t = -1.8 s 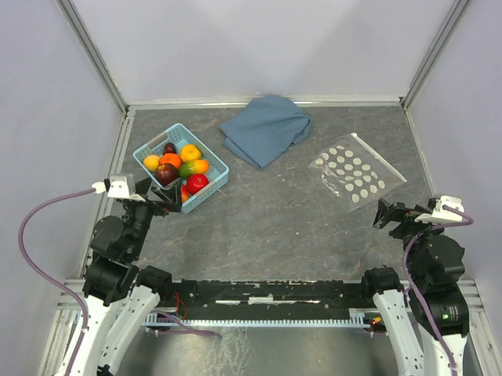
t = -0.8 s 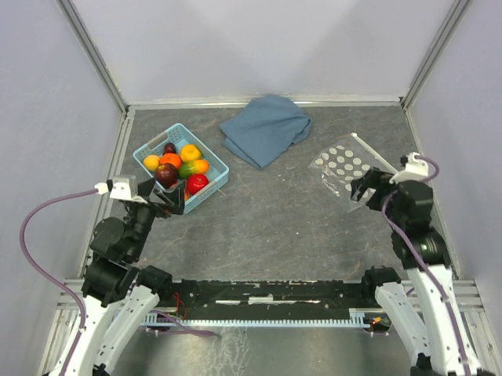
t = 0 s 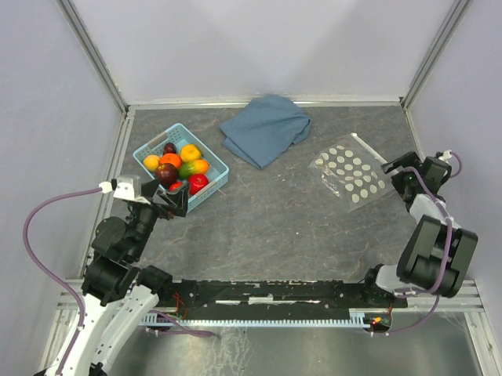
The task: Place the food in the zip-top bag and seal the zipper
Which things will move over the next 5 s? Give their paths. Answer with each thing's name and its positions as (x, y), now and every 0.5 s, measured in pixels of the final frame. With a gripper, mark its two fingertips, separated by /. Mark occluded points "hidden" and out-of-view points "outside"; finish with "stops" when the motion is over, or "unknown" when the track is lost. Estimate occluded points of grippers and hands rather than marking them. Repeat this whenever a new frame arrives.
clear polka-dot zip-top bag: (356, 172) (353, 170) (350, 168) (346, 166) (359, 156) (357, 166) (337, 191) (323, 209) (317, 217) stops
robot's left gripper: (162, 178)/(189, 181) (168, 177)/(195, 182) (174, 178)/(200, 183) (191, 175)/(215, 178) (203, 178)/(223, 176) (209, 188)/(227, 183) (215, 196)/(230, 189) (219, 200)/(234, 192) (220, 204)/(234, 196) (218, 208)/(233, 200) (217, 210)/(233, 203)
robot's right gripper: (382, 166)/(395, 183) (392, 168)/(397, 185) (388, 176)/(388, 176) (389, 157)/(389, 157) (381, 126)/(381, 126) (345, 139)/(345, 139) (305, 189)/(305, 189) (286, 221)/(286, 221) (285, 237)/(295, 231) (277, 207)/(301, 202) (277, 203)/(299, 201)

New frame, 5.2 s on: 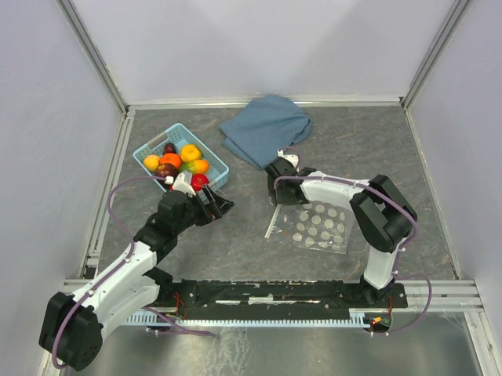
clear polka-dot zip-top bag: (314, 219) (320, 210) (323, 206) (315, 205) (307, 205) (303, 204) (303, 204) (302, 202) (304, 200) (303, 193) (299, 185)
robot's left gripper: (216, 210)/(233, 203) (218, 212)/(234, 205) (221, 214)/(237, 208) (231, 218)/(247, 213) (250, 209)/(264, 203) (261, 209)/(271, 205) (273, 205)/(273, 205) (273, 203)/(273, 203) (273, 204)/(273, 204) (266, 207)/(266, 207) (258, 195)/(265, 194)
robot's right gripper: (276, 203)/(297, 201) (279, 201)/(284, 200) (284, 205)/(284, 205) (281, 204)/(281, 204) (279, 208)/(279, 208) (276, 208)/(276, 208) (276, 208)/(276, 208) (276, 211)/(283, 206) (288, 208)/(288, 208) (307, 191)/(307, 191) (303, 180)/(303, 180)

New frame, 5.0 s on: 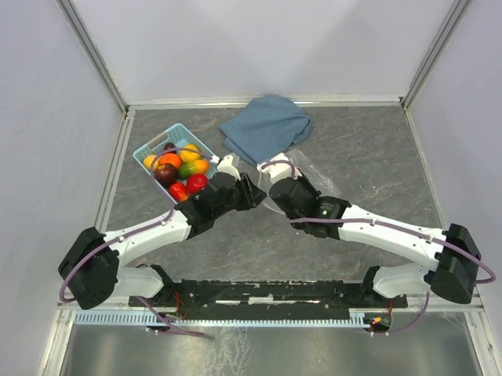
robot's left gripper: (258, 195)/(265, 194) (265, 194)/(271, 193) (269, 193)/(269, 193) (262, 197)/(264, 197) (248, 187)/(264, 185) (198, 181)/(219, 173) (157, 176)/(181, 165) (151, 173)/(173, 163) (156, 174)/(175, 166) (158, 175)/(177, 168) (161, 177)/(181, 169)

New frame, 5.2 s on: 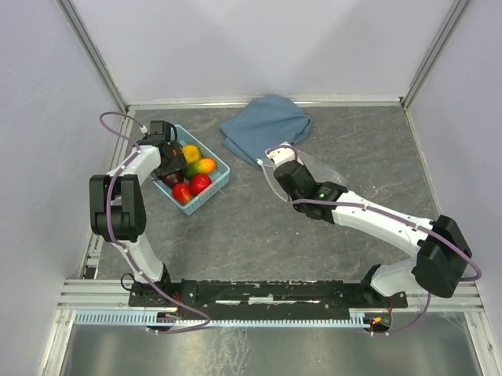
clear polka-dot zip-top bag: (300, 179) (300, 179) (299, 180) (295, 181) (290, 184) (287, 186) (285, 186) (282, 187) (282, 187) (285, 179) (290, 183)
dark red apple: (173, 176) (172, 177) (186, 175) (212, 177) (237, 177) (251, 177) (254, 179) (261, 187) hidden hidden (293, 182)
robot's left gripper: (161, 178)/(181, 170) (161, 178)/(180, 170) (167, 169)/(186, 159) (206, 178)/(223, 169) (227, 175)/(239, 166) (242, 174)/(252, 166) (242, 179)/(253, 171) (248, 185)/(262, 178) (244, 182)/(263, 174) (220, 177)/(244, 171) (183, 174)/(208, 166)
robot's right gripper: (301, 177)/(301, 177) (301, 177)/(301, 177) (301, 177)/(301, 177) (296, 176)/(296, 176) (288, 180)/(288, 180) (280, 180)/(280, 180) (278, 180)/(278, 180) (275, 180)/(275, 180) (276, 178)/(276, 178) (289, 170)/(289, 170) (297, 176)/(297, 176)

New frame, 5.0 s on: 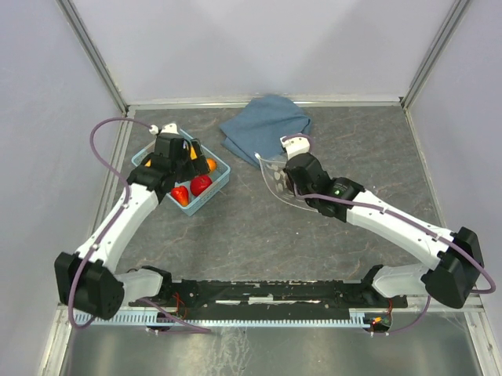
bright red apple: (200, 185) (200, 185) (201, 187) (199, 187) (203, 184) (226, 178) (246, 174) (260, 173) (260, 179) (267, 184) (288, 201)
green-orange mango: (201, 168) (201, 167) (202, 167) (204, 174) (204, 184) hidden hidden hidden hidden (202, 183) (202, 183)
robot's left gripper: (183, 174)/(208, 166) (187, 183)/(211, 178) (189, 188)/(212, 183) (190, 188)/(211, 184) (186, 179)/(207, 173) (216, 173)/(237, 170) (237, 168)/(255, 168) (253, 166)/(269, 169) (249, 177)/(269, 178) (252, 175)/(273, 175) (247, 176)/(272, 175)
robot's right gripper: (297, 176)/(297, 176) (300, 177)/(300, 177) (298, 176)/(298, 176) (298, 177)/(298, 177) (297, 179)/(297, 179) (293, 178)/(293, 178) (291, 174)/(291, 174) (287, 175)/(287, 175) (286, 176)/(286, 176) (281, 178)/(281, 178) (280, 178)/(280, 178)

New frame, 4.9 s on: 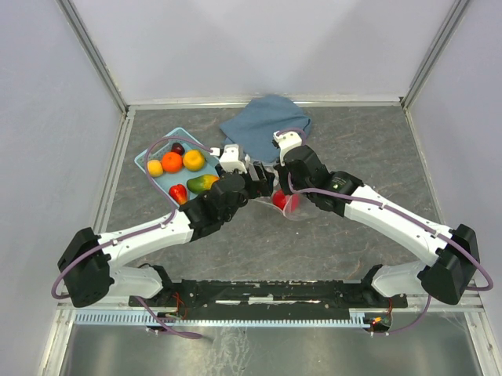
dark red apple: hidden hidden (278, 184) (277, 186) (286, 184) (289, 187) (289, 190) (289, 189) (289, 188) (289, 188) (285, 191)
bright red apple: (285, 200) (297, 206) (293, 201) (289, 203) (302, 199) (306, 200) (305, 202) (305, 202) (306, 202) (305, 202) (302, 205)
red-orange tapered fruit: (179, 194) (179, 194) hidden (179, 196) (179, 196) (179, 196) (179, 197) (181, 198) (182, 196) (192, 183) (221, 174)
robot's left gripper: (248, 175)/(273, 174) (231, 176)/(257, 174) (203, 181)/(230, 177) (181, 184)/(207, 176) (172, 182)/(198, 176) (167, 184)/(188, 179) (168, 191)/(190, 187) (172, 195)/(192, 192) (174, 194)/(190, 191) (176, 176)/(193, 171) (210, 166)/(226, 165)
robot's right gripper: (280, 178)/(280, 178) (280, 179)/(280, 179) (288, 172)/(288, 172) (293, 175)/(293, 175) (304, 168)/(304, 168) (307, 171)/(307, 171) (308, 172)/(308, 172) (308, 172)/(308, 172) (308, 172)/(308, 172) (308, 174)/(308, 174) (301, 174)/(301, 174)

